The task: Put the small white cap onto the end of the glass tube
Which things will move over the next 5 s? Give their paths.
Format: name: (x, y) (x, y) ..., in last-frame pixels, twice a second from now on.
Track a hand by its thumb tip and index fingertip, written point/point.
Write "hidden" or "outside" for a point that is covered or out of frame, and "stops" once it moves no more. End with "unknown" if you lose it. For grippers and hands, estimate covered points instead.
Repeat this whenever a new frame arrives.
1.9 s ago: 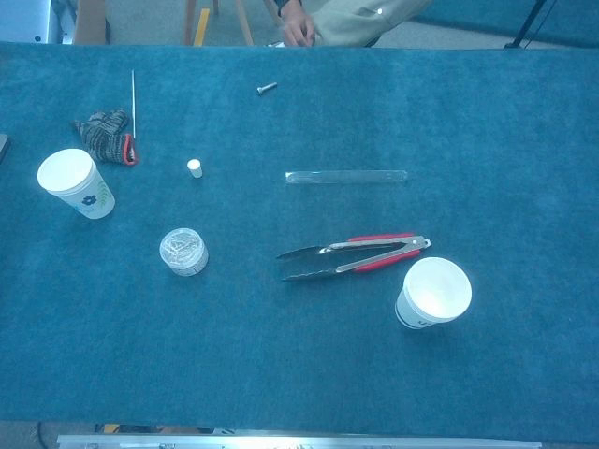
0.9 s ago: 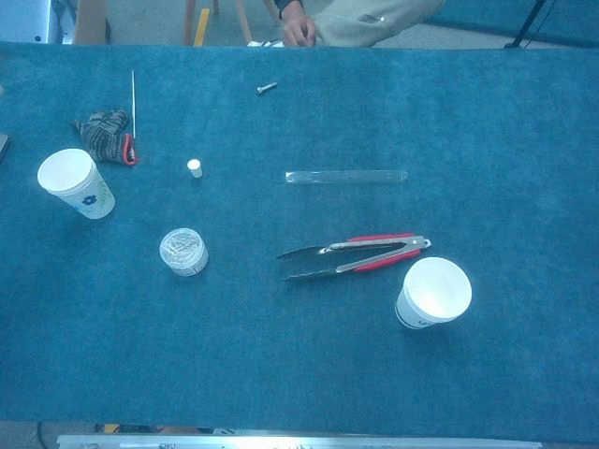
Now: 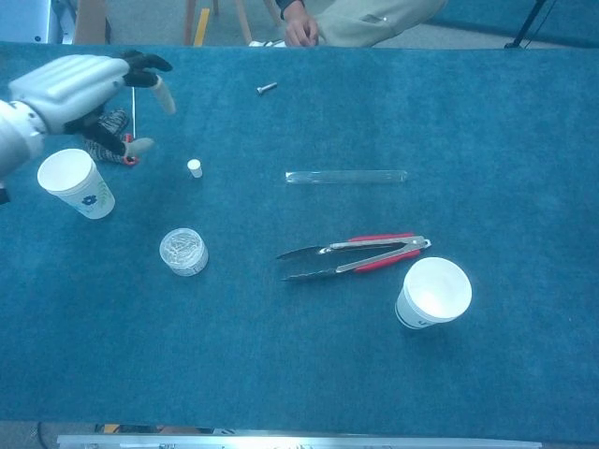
small white cap: (195, 168) (195, 168) (195, 168) (195, 168) (195, 168) (195, 168) (196, 170) (193, 163) (167, 140) (141, 128) (130, 129)
left robot hand: (152, 142)/(172, 111) (174, 149)/(186, 128) (185, 169)/(193, 151) (192, 172)/(200, 156) (192, 172)/(200, 158) (193, 174)/(200, 161) (196, 175)/(202, 164) (194, 169)/(199, 157) (166, 147)/(174, 132) (138, 136)/(147, 119) (127, 138)/(135, 120)
right robot hand: outside outside outside outside outside outside outside outside (530, 134)/(514, 107) (451, 141)/(440, 123) (378, 159)/(369, 142)

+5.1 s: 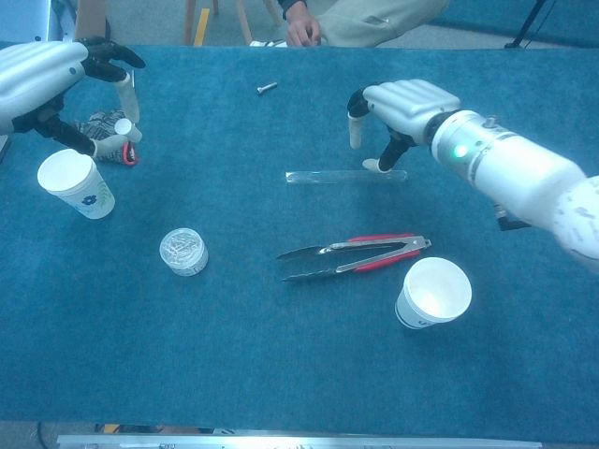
small white cap: (128, 130) (133, 138) (136, 143) (134, 144) (133, 145) (134, 109) (159, 79) (177, 59) (187, 57) (194, 59) (197, 61)
clear glass tube: (346, 177) (346, 177) (346, 177) (347, 176) (349, 171) (339, 142) (312, 127) (284, 124) (270, 120) (261, 115) (256, 114)
left robot hand: (125, 139)/(134, 121) (131, 147)/(140, 129) (134, 150)/(142, 133) (131, 152)/(140, 135) (129, 152)/(139, 136) (130, 117)/(139, 99) (157, 86)/(165, 67) (176, 65)/(182, 47) (184, 63)/(190, 44) (191, 65)/(197, 45) (194, 66)/(200, 47)
right robot hand: (364, 163)/(356, 146) (359, 176)/(351, 160) (350, 181)/(343, 167) (342, 184)/(336, 170) (345, 179)/(340, 168) (338, 148)/(332, 137) (315, 136)/(308, 124) (288, 135)/(281, 121) (275, 132)/(268, 118) (265, 128)/(259, 114) (261, 126)/(254, 112)

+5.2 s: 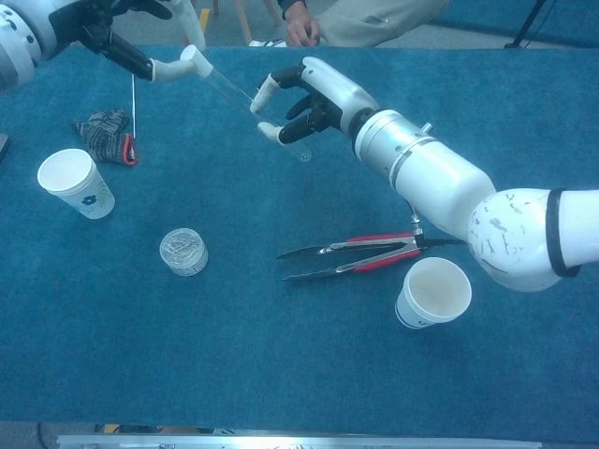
small white cap: (197, 62) (202, 65) (200, 67) (208, 94) (226, 138) (256, 171) (258, 191) (256, 199) stops
clear glass tube: (256, 114) (253, 113) (252, 110) (266, 121) (291, 141) (320, 166) (317, 177) (313, 179) stops
left robot hand: (194, 66)/(200, 48) (199, 70)/(205, 52) (205, 73)/(208, 59) (190, 74)/(199, 40) (161, 72)/(185, 4) (118, 63)/(139, 0) (99, 66)/(118, 0) (73, 69)/(89, 0) (44, 67)/(58, 0) outside outside
right robot hand: (260, 125)/(254, 111) (256, 124)/(250, 110) (253, 122)/(247, 108) (268, 131)/(261, 118) (293, 149)/(285, 137) (319, 170)/(311, 160) (318, 182)/(309, 168) (345, 166)/(331, 143) (431, 128)/(416, 98) (559, 114)/(544, 85) outside

